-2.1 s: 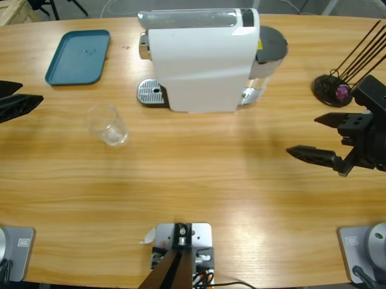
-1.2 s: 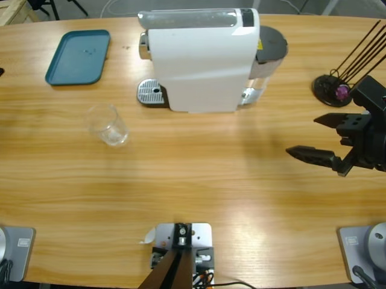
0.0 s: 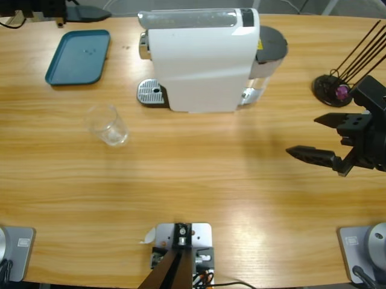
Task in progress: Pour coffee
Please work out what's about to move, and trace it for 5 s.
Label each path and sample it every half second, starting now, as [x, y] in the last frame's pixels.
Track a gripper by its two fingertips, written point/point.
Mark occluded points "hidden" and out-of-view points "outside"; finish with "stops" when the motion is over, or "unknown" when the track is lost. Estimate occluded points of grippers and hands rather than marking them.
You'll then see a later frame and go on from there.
robot's left gripper: [93, 6]/outside [118, 9]/outside [131, 9]/outside [135, 9]/[135, 9] [129, 8]/[129, 8] outside [110, 29]/outside [111, 5]/outside [118, 12]/outside [125, 1]/[125, 1] [129, 6]/[129, 6]

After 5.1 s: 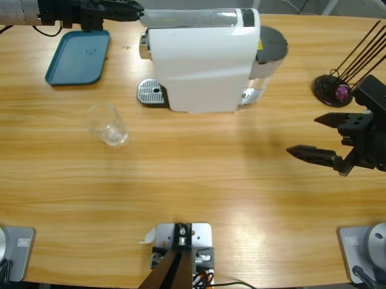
silver coffee machine lever: [188, 18] [217, 8] [233, 8] stops
robot's left gripper: [130, 4]/[130, 4] outside outside outside outside outside/[2, 86] outside/[8, 89] outside/[7, 88] outside/[8, 87] outside/[12, 88] outside/[14, 87]
robot's right gripper: [305, 149]/[330, 121] [305, 149]/[330, 121] [306, 148]/[331, 121] [309, 147]/[339, 116] [375, 93]/outside [355, 74]/outside [341, 91]/[370, 97] [347, 90]/[375, 97] [341, 91]/[369, 98] [341, 90]/[364, 96] [347, 94]/[355, 96]

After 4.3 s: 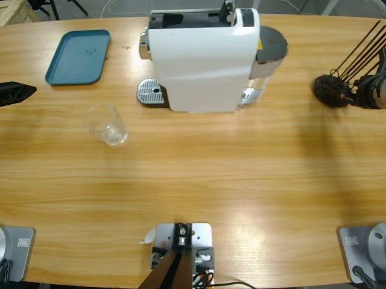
purple coffee capsule: [343, 93] hidden hidden hidden hidden hidden hidden [208, 73] [170, 24] [160, 16] [167, 12]
robot's left gripper: outside/[10, 87] outside/[14, 87] outside/[14, 87] outside/[16, 87] outside/[17, 86] outside/[19, 87] outside/[21, 88] outside/[23, 90] outside/[24, 90] [3, 87]/[29, 91] [4, 87]/[29, 91]
robot's right gripper: [337, 91]/[365, 98] [346, 92]/[361, 96] [350, 95]/[350, 95] [350, 95]/[350, 95] [365, 83]/[365, 83] outside [356, 57]/[356, 57] [203, 64]/[203, 64] [196, 1]/[196, 1] [178, 1]/[178, 1] outside

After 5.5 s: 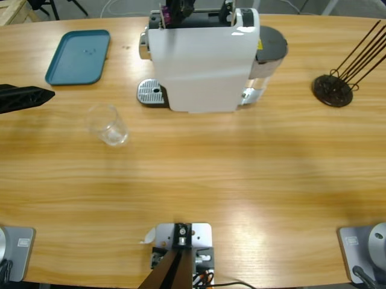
silver coffee machine lever: [233, 8] [235, 8] [235, 8] [235, 8] [234, 8] [228, 9] [208, 11] [189, 15] [188, 19] stops
robot's left gripper: [6, 88]/[32, 92] [6, 87]/[32, 92] [7, 88]/[33, 93] [8, 88]/[33, 93] [9, 88]/[34, 93] [10, 88]/[35, 93] [10, 88]/[36, 93] [10, 88]/[36, 93] [11, 89]/[36, 94] [16, 86]/[42, 94] [43, 106]/[63, 128]
robot's right gripper: [182, 3]/[182, 3] [187, 18]/outside outside outside outside outside outside [156, 4]/[156, 4] [157, 22]/[157, 22] [187, 33]/outside [358, 136]/outside

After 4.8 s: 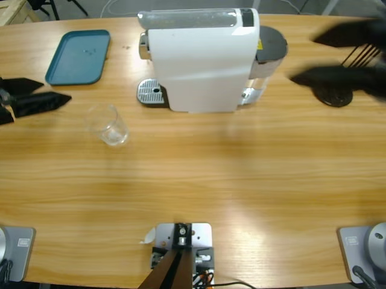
clear glass cup: [107, 125] [107, 125] [108, 123] [109, 122] [112, 116] [123, 66] [137, 75] [140, 77] [143, 79] stops
robot's left gripper: [24, 81]/[49, 96] [53, 107]/[75, 129] [84, 109]/[107, 128] [99, 120]/[107, 127] [108, 113]/[111, 115] [119, 61]/[123, 63] [135, 69]/[139, 72] [139, 66]/[150, 75] [132, 68]/[156, 87] [117, 69]/[142, 91] [39, 69]/[64, 85]
robot's right gripper: [309, 89]/[348, 31] [359, 156]/outside [363, 157]/outside [363, 157]/outside [366, 157]/outside [371, 155]/outside [379, 150]/outside [379, 150]/outside [380, 151]/outside outside [378, 149]/outside

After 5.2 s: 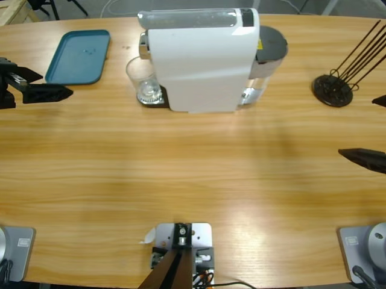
robot's left gripper: [26, 73]/[53, 89] [7, 74]/[41, 91] [12, 82]/[45, 99] [12, 81]/[45, 99] [12, 82]/[45, 99] [14, 83]/[47, 100] [14, 83]/[47, 100] [15, 83]/[49, 101] [15, 83]/[49, 101] [19, 82]/[53, 99] [32, 81]/[65, 104]
robot's right gripper: [361, 150]/outside [374, 81]/[384, 70] outside outside outside outside [257, 1]/[257, 1] [239, 11]/outside outside [312, 27]/outside outside

